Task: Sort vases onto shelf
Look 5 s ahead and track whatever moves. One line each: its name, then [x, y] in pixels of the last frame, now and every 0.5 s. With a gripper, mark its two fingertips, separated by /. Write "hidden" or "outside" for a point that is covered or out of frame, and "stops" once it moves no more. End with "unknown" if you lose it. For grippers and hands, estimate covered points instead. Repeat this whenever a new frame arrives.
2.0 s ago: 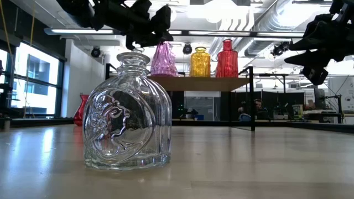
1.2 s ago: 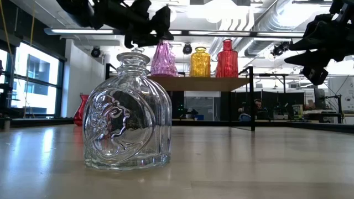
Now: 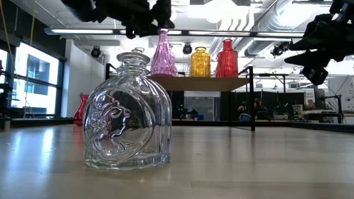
robot's left gripper: [165, 30]/[174, 25] [160, 13]/[168, 7] [159, 7]/outside [163, 42]/[166, 35] [166, 59]/[170, 52] [164, 61]/[169, 55] [165, 61]/[169, 55] [158, 47]/[161, 40] [130, 29]/[132, 21] [106, 35]/[106, 26] [92, 41]/[91, 32]

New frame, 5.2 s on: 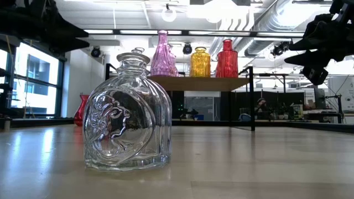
robot's left gripper: [90, 45]/[89, 36] [89, 51]/[86, 41] [88, 52]/[84, 41] [88, 52]/[84, 41] [88, 53]/[85, 41] [87, 55]/[85, 41] [87, 55]/[85, 41] [86, 57]/[85, 43] [85, 61]/[83, 48] stops
robot's right gripper: [288, 51]/[285, 60] [288, 51]/[285, 60] [288, 51]/[285, 60] [290, 52]/[285, 61] [278, 39]/[277, 49] [275, 33]/[274, 43] outside/[255, 10] outside outside/[186, 7] [152, 7]/[167, 24] [154, 41]/[173, 57]

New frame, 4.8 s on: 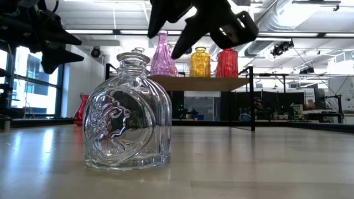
clear embossed glass vase: [128, 114] [128, 114] [128, 114] [128, 114] [132, 115] [132, 114] [103, 79] [105, 55] [107, 31] [110, 9] [116, 17]
robot's left gripper: [84, 59]/[82, 46] [84, 60]/[82, 46] [84, 60]/[82, 46] [84, 60]/[82, 46] [84, 60]/[82, 46] [84, 60]/[82, 46] [83, 59]/[80, 44] [81, 48]/[74, 30] [83, 23]/[72, 1] [100, 18]/outside [124, 16]/outside
robot's right gripper: [154, 34]/[173, 51] [150, 49]/[169, 64] [127, 49]/[149, 66] [139, 57]/[160, 72] [140, 70]/[152, 78] [143, 73]/[145, 74] [132, 49]/[132, 49] [117, 33]/[117, 33] outside outside [137, 8]/[137, 8]

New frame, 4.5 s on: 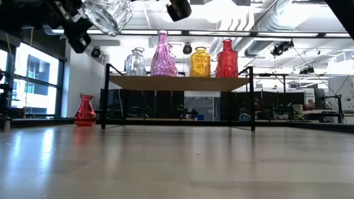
clear embossed glass vase: [110, 9] [116, 17] [122, 25] [126, 28] [129, 30] [129, 29] [130, 29] [128, 25] [118, 34] [121, 40] [122, 36]
robot's left gripper: [100, 18]/outside [124, 16]/outside [142, 26]/[136, 6] [145, 26]/[141, 10] [145, 24]/[142, 13] [144, 21]/[141, 11] [144, 21]/[141, 11] [142, 18]/[138, 7] [135, 27]/[131, 16] [137, 32]/[134, 23] [132, 27]/[131, 20]
robot's right gripper: outside [137, 8]/[137, 8] [140, 14]/[140, 14] [141, 15]/[141, 15] [141, 16]/[141, 16] [140, 14]/[141, 16] [139, 13]/[144, 20] [139, 8]/[144, 16] [139, 6]/[144, 15] outside/[144, 2] outside

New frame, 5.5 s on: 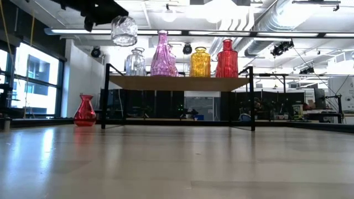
clear embossed glass vase: [124, 30] [123, 41] [126, 48] [132, 53] [133, 56] [133, 57] [132, 57] [132, 57] [129, 62] stops
robot's left gripper: [126, 19]/[128, 15] [127, 29]/[130, 26] [128, 37]/[130, 34] [135, 41]/[137, 38] [136, 45]/[139, 43] [136, 46]/[138, 44] [136, 46]/[138, 44] [135, 46]/[138, 44] [134, 49]/[136, 47] [133, 53]/[136, 51] [133, 52]/[136, 51]
robot's right gripper: outside outside outside outside [284, 2]/[278, 12] [277, 27]/[273, 35] [275, 33]/[272, 41] stops

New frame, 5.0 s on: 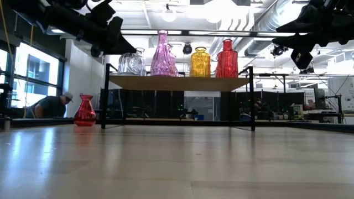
robot's left gripper: [133, 52]/[136, 51] [134, 51]/[137, 49] [133, 53]/[136, 51] [133, 54]/[137, 51] [135, 56]/[139, 53] [134, 54]/[140, 50] [135, 33]/[140, 27] [138, 42]/[140, 34] [137, 55]/[140, 48] [138, 61]/[141, 54] [137, 62]/[141, 55]

